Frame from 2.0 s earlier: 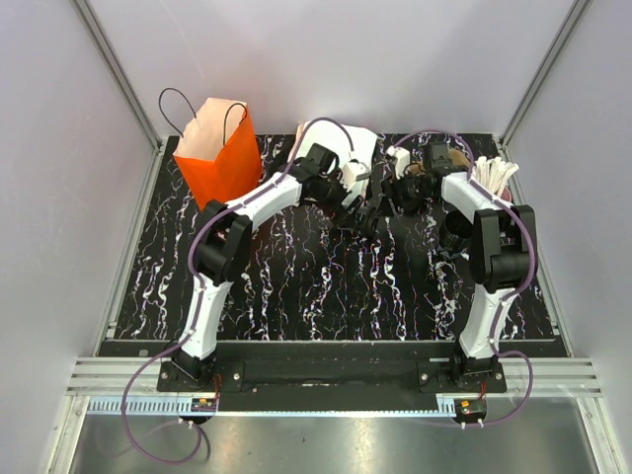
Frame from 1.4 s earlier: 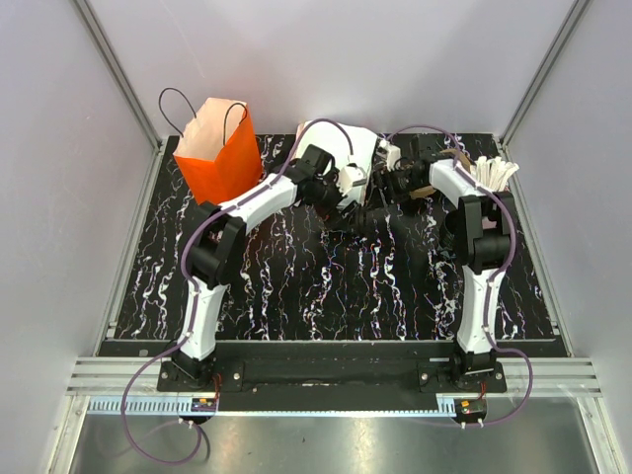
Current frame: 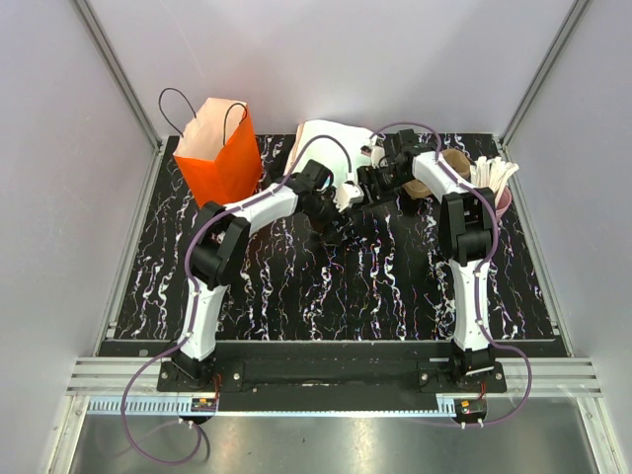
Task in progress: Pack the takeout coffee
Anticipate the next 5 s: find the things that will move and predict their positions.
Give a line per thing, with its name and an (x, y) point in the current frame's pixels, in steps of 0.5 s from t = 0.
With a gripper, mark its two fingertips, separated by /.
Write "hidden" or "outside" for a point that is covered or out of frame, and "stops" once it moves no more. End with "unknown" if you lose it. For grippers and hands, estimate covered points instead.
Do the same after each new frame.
black lidded coffee cup: (335, 230) (339, 229) (341, 216) (344, 219) (344, 221) (345, 222) (346, 223) (356, 223) (387, 218) (407, 219) (416, 220)
robot's left gripper: (330, 224)/(340, 243) (331, 229)/(338, 241) (332, 224)/(337, 233) (337, 229)/(339, 238) (338, 230)/(340, 239) (338, 231)/(340, 241) (339, 232)/(340, 244) (332, 224)/(339, 239) (302, 184)/(322, 202) (231, 156)/(264, 175) (220, 173)/(253, 189)
robot's right gripper: (353, 210)/(366, 207) (358, 203)/(370, 199) (374, 206)/(379, 193) (366, 214)/(368, 202) (361, 220)/(361, 211) (360, 223)/(360, 218) (359, 223)/(359, 223) (365, 223)/(365, 223) (390, 216)/(390, 216) (406, 220)/(406, 220) (412, 217)/(412, 217)

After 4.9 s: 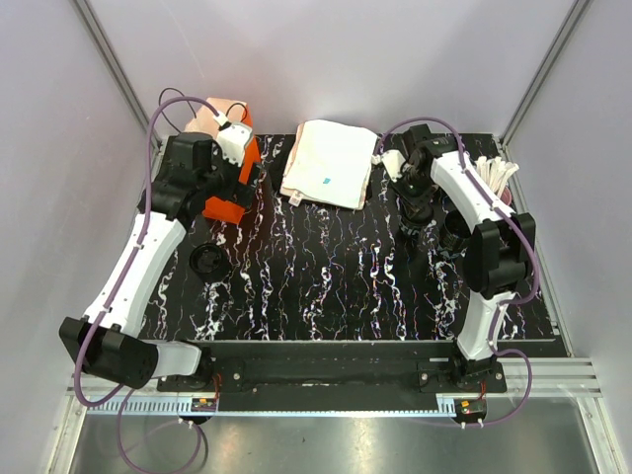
orange paper bag: (220, 160) (220, 160) (220, 160) (220, 160) (220, 160) (220, 160) (222, 160) (227, 152) (242, 148) (290, 189) (310, 213)
robot's left gripper: (220, 171)/(254, 188) (218, 173)/(252, 189) (216, 172)/(250, 188) (197, 143)/(235, 158) (196, 138)/(230, 153) (213, 145)/(223, 150) (226, 155)/(226, 155) (228, 151)/(228, 151) (228, 142)/(228, 142) (267, 189)/(267, 189) (293, 217)/(293, 217)
robot's right gripper: (411, 215)/(411, 215) (412, 220)/(412, 220) (408, 221)/(418, 212) (407, 195)/(426, 181) (409, 200)/(430, 182) (409, 200)/(430, 182) (409, 199)/(430, 181) (409, 198)/(431, 181) (411, 197)/(434, 179) (417, 191)/(441, 175) (421, 203)/(439, 189)

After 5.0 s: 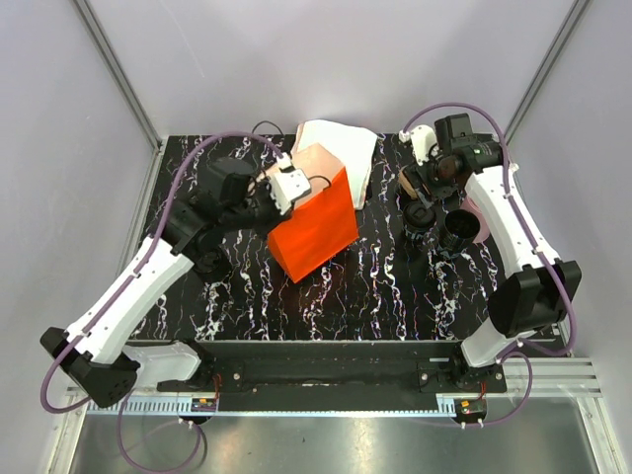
orange paper bag: (310, 212) (326, 229) (322, 222) (321, 219) (321, 218) stops
black lidded coffee cup: (419, 220) (419, 220) (419, 220) (419, 220) (419, 220) (421, 215) (413, 150) (351, 146) (321, 176) (321, 190) (320, 194)
robot's left gripper: (292, 216)/(292, 216) (304, 227)/(304, 227) (306, 226)/(306, 226) (313, 221)/(313, 221) (313, 213)/(320, 221) (279, 187)/(299, 204) (246, 176)/(273, 191) (238, 181)/(265, 193) (236, 179)/(264, 191) (241, 176)/(268, 190) (259, 162)/(284, 176)
robot's right gripper: (421, 202)/(440, 188) (412, 218)/(425, 207) (409, 221)/(418, 213) (410, 219)/(416, 214) (412, 222)/(414, 221) (416, 218)/(416, 218) (424, 148)/(424, 148) (351, 150)/(351, 150) (326, 177)/(326, 177) (321, 190)/(321, 190) (320, 194)/(320, 194)

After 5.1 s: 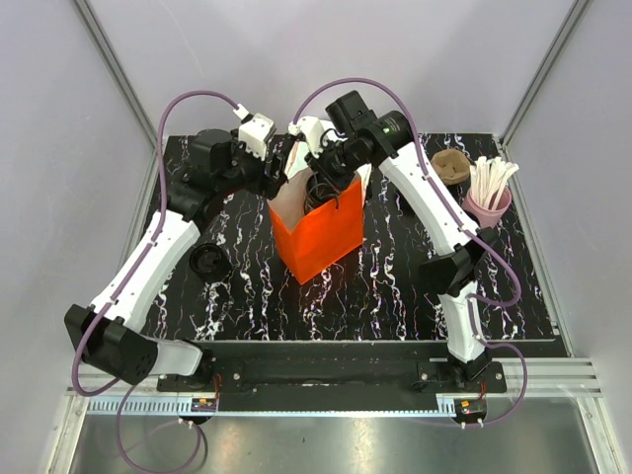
black lidded coffee cup: (320, 195) (321, 191) (321, 194) (326, 202) (333, 205) (335, 207) stops
robot's left gripper: (261, 162)/(286, 176) (265, 159)/(290, 173) (269, 158)/(293, 172) (269, 156)/(291, 167) (273, 158)/(286, 164) (271, 159)/(279, 162) stops
robot's right gripper: (320, 194)/(320, 194) (324, 188)/(324, 188) (318, 189)/(318, 189) (325, 196)/(325, 196) (334, 201)/(334, 201) (336, 202)/(336, 202) stops

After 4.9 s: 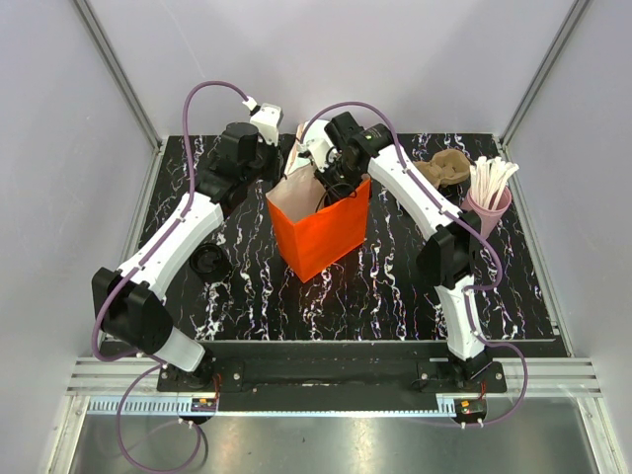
robot's right gripper: (335, 207)/(335, 207) (334, 207)/(334, 207) (334, 209)/(334, 209) (335, 210)/(335, 210) (335, 210)/(335, 210) (336, 211)/(336, 211) (336, 212)/(336, 212) (336, 212)/(336, 212) (332, 216)/(340, 206) (329, 216)/(347, 194) (331, 200)/(349, 176)

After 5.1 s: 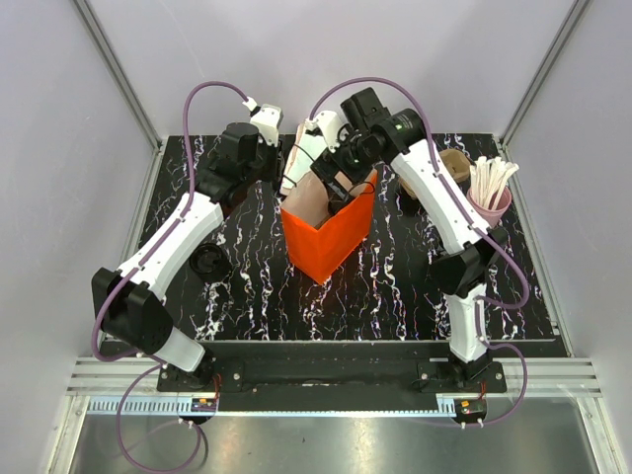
robot's left gripper: (272, 159)/(282, 162) (270, 159)/(285, 163) (270, 159)/(287, 164) (271, 155)/(284, 159) (280, 159)/(285, 161) (281, 160)/(287, 162) (277, 157)/(299, 167) (276, 160)/(307, 173) stops
robot's right gripper: (331, 198)/(350, 173) (337, 178)/(359, 149) (348, 161)/(375, 131) (366, 178)/(393, 146) (377, 202)/(402, 167) (427, 157)/(465, 139) (479, 149)/(510, 147) (468, 170)/(486, 168) (465, 178)/(478, 177) (469, 178)/(474, 177) (471, 178)/(472, 178)

